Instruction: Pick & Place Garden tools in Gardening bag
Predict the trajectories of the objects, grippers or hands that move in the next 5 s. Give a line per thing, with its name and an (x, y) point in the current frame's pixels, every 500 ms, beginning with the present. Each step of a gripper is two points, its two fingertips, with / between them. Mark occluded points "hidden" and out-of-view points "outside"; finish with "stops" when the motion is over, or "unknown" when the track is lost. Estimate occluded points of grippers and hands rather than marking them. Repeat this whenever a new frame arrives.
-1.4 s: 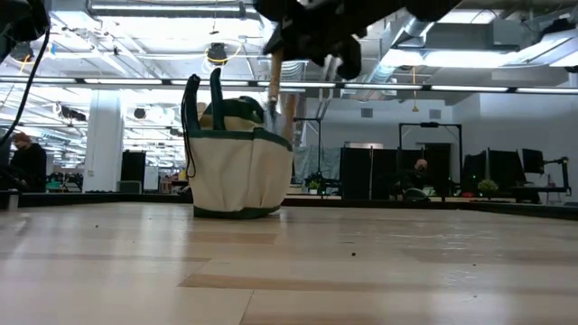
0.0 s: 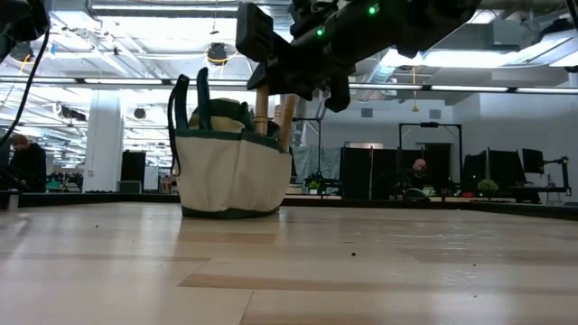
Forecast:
wooden-handled garden tool: (261, 137) (271, 137) (282, 136) stops
robot's right gripper: (253, 87)/(259, 90) (241, 101)/(252, 106) (240, 50)/(263, 61) outside outside outside outside outside outside/(475, 18) (512, 9)/(472, 37) (501, 47)/(465, 70)

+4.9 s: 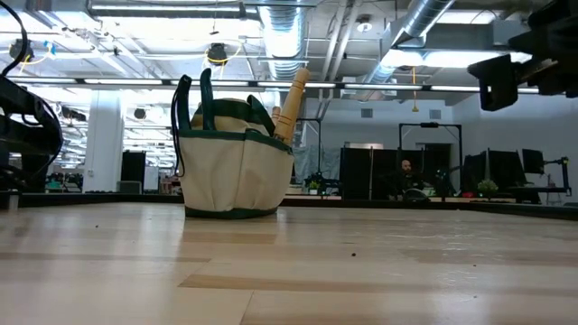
robot's right gripper: (506, 43)/(468, 66) (493, 52)/(461, 73) stops

